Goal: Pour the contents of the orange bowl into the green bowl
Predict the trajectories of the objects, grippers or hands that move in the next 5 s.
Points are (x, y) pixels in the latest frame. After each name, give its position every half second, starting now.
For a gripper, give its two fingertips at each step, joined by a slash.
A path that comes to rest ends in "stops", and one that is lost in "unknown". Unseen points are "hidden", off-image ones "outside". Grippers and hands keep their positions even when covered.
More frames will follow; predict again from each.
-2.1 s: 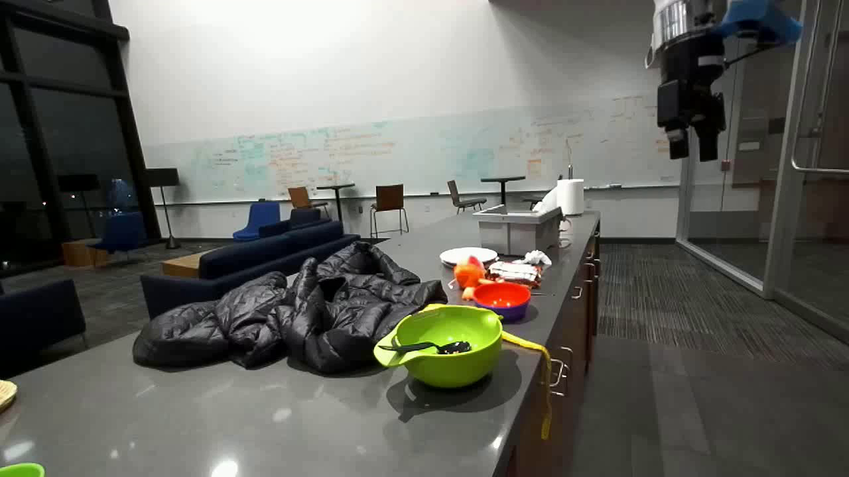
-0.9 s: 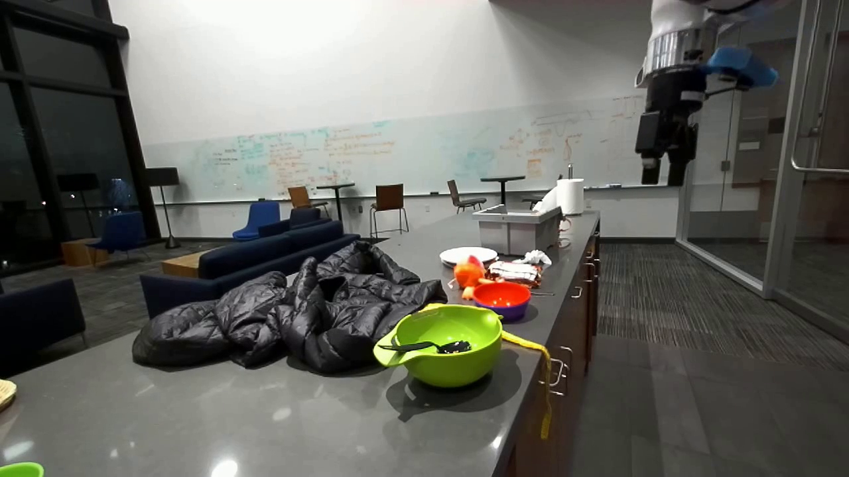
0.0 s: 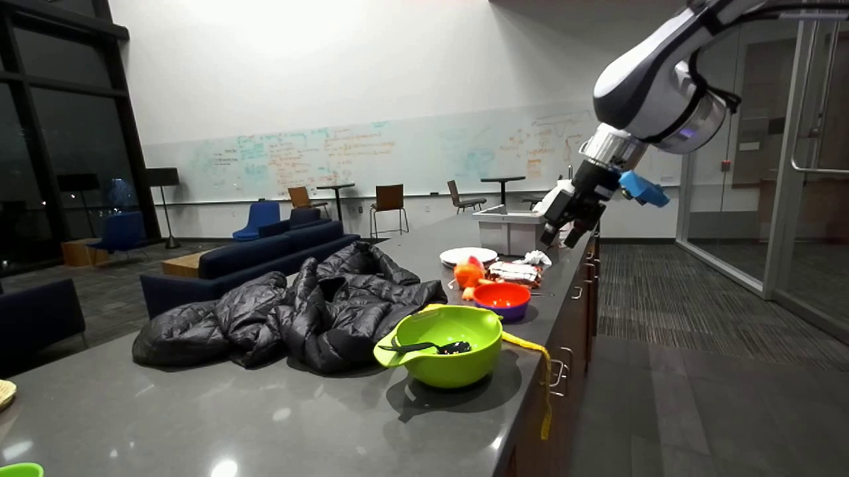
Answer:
gripper: (568, 247)/(546, 244) (545, 260)/(525, 261) (555, 262)/(537, 264) (553, 260)/(535, 261) (548, 279)/(527, 278) (538, 288)/(517, 286) (526, 292)/(506, 290) (529, 291)/(510, 292) (524, 288)/(515, 288) (517, 287)/(516, 287) (520, 284)/(508, 285)

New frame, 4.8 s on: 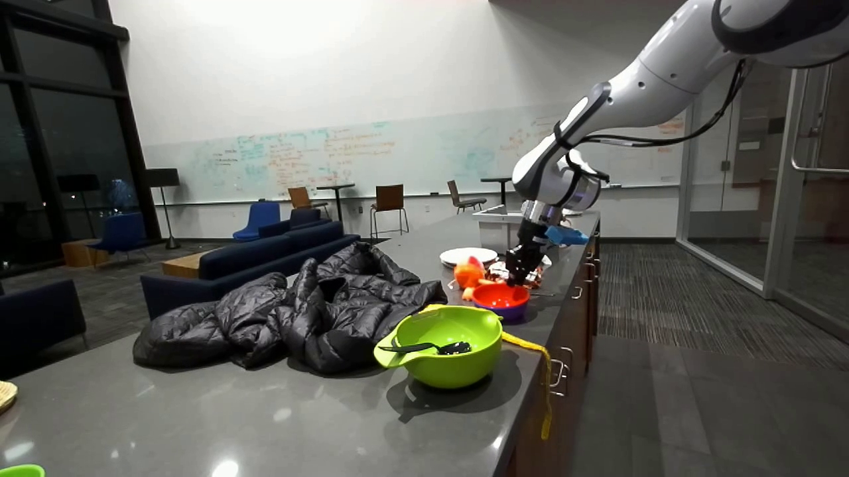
orange bowl nested in blue bowl: (501, 301) (501, 301) (501, 301) (500, 301) (499, 301) (498, 300) (485, 286) (474, 265) (468, 266) (460, 269) (451, 273)
gripper: (518, 286)/(511, 287) (523, 282)/(506, 283) (527, 290)/(507, 292) (520, 296)/(509, 297) (514, 295)/(512, 295) (514, 295)/(513, 295) (500, 278)/(498, 278) (487, 254)/(486, 255) (478, 254)/(477, 255) (478, 267)/(476, 268) (468, 273)/(467, 274)

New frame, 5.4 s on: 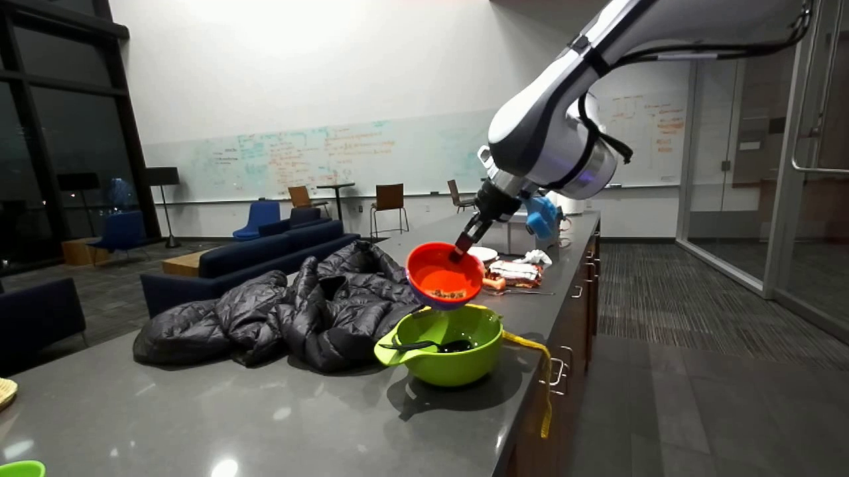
orange bowl nested in blue bowl: (444, 276) (432, 245) (444, 233) (467, 256) (466, 273) (449, 263) (432, 253) (433, 254) (431, 264) stops
gripper: (454, 261)/(453, 262) (440, 233)/(439, 234) (450, 209)/(449, 209) (476, 247)/(475, 248) (472, 262)/(471, 263) (452, 271)/(452, 272) (437, 255)/(437, 255) (441, 257)/(441, 257) (436, 269)/(436, 268) (431, 279)/(431, 279) (430, 273)/(430, 272)

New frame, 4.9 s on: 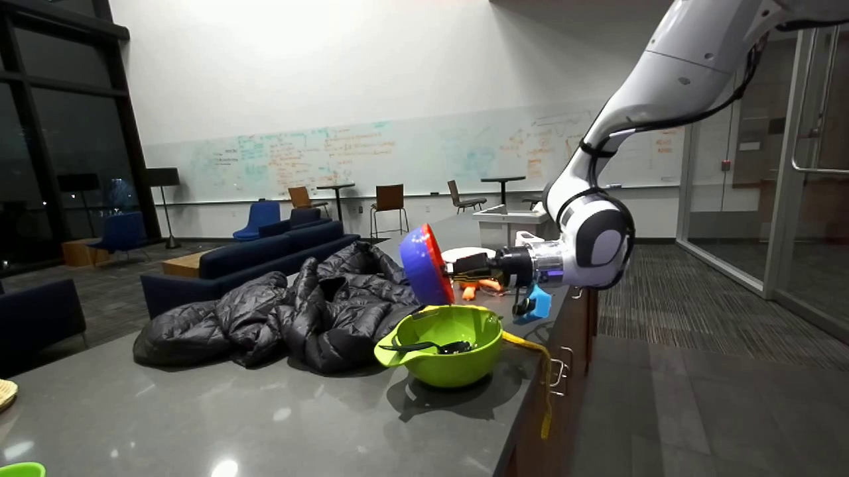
orange bowl nested in blue bowl: (427, 265) (427, 262) (425, 259) (422, 251) (422, 245) (423, 241) (425, 242) stops
gripper: (430, 274)/(430, 273) (430, 270)/(430, 269) (427, 271)/(427, 270) (422, 264)/(423, 263) stops

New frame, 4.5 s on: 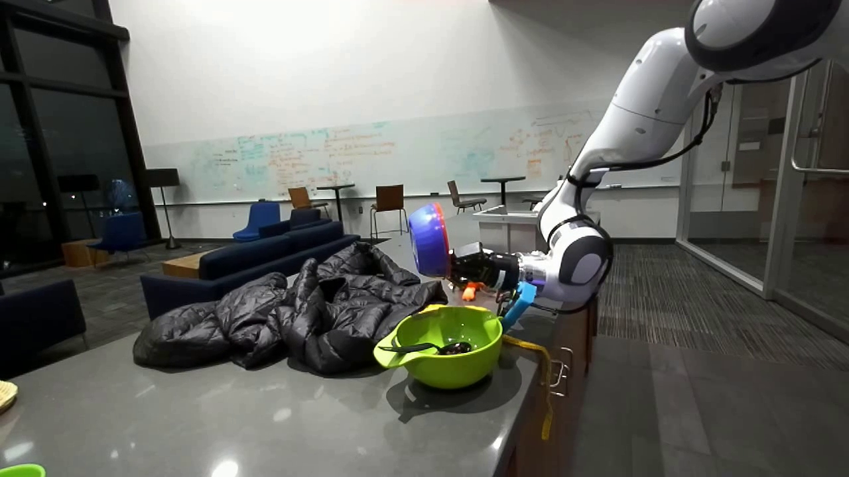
orange bowl nested in blue bowl: (430, 240) (431, 239) (431, 238) (431, 238) (431, 239) (431, 242) (430, 243) (428, 242) (428, 245) (428, 254) (427, 264)
gripper: (427, 261)/(427, 260) (427, 261)/(427, 259) (427, 261)/(428, 259) (427, 261)/(428, 259) (427, 263)/(427, 261) (427, 265)/(428, 263) (426, 267)/(427, 265) (423, 264)/(424, 262) (422, 266)/(423, 264) (421, 275)/(422, 273) (420, 283)/(421, 281)

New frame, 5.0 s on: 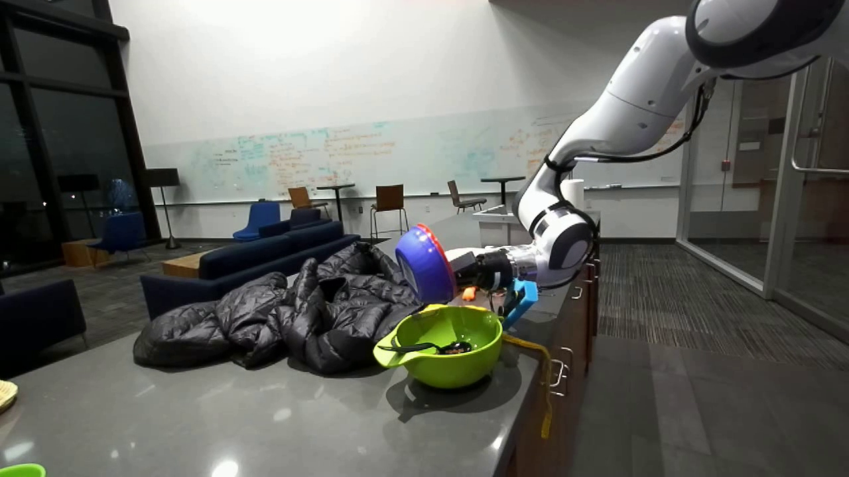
orange bowl nested in blue bowl: (427, 264) (428, 270) (430, 274) (432, 275) (444, 278) (460, 280) (470, 276) (486, 273) (507, 272) (521, 286) (522, 298)
gripper: (420, 283)/(421, 281) (421, 285)/(421, 284) (425, 288)/(425, 287) (428, 279)/(429, 278) (442, 282)/(443, 282) (459, 280)/(459, 280) (467, 272)/(467, 272) (487, 267)/(487, 267) (511, 266)/(511, 266) (527, 282)/(527, 282) (528, 290)/(527, 291)

